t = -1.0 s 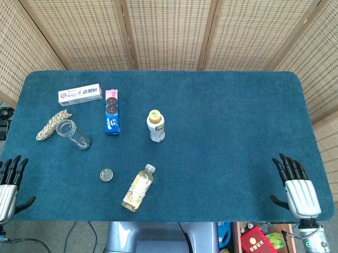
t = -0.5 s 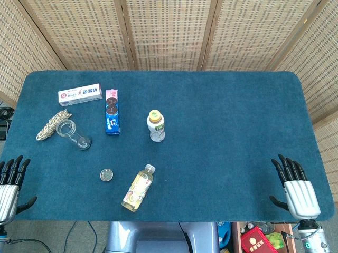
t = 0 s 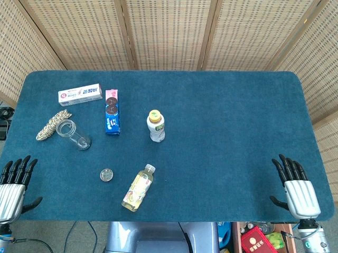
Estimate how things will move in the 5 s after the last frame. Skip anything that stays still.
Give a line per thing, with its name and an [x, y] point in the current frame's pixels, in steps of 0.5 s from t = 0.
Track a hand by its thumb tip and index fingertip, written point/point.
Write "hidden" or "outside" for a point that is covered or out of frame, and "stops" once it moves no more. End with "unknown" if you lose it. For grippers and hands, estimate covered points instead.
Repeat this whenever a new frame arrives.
left robot hand: [42, 198]/[37, 160] [54, 191]/[56, 153] [70, 184]/[76, 156] [84, 179]/[89, 161] [93, 174]/[97, 164] [97, 175]/[100, 167] [99, 177]/[102, 168] [102, 177]/[105, 169] [104, 176]/[106, 169] stops

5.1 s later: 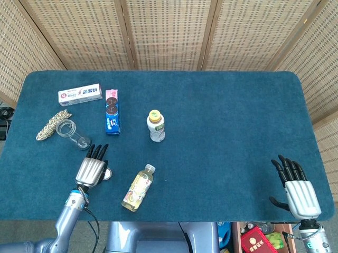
small round metal tea strainer: [106, 173] [104, 169] [98, 155] [80, 137] [67, 128] [59, 126] [59, 125] [64, 126] stops
left robot hand: [104, 173]/[106, 168] [102, 169]/[104, 164] [95, 155]/[96, 151] [77, 137]/[77, 132] [64, 128]/[64, 124] [55, 126]/[55, 121] [56, 126]/[56, 121] [61, 127]/[61, 123] [61, 128]/[61, 124] [59, 127]/[59, 121] [59, 130]/[60, 110]

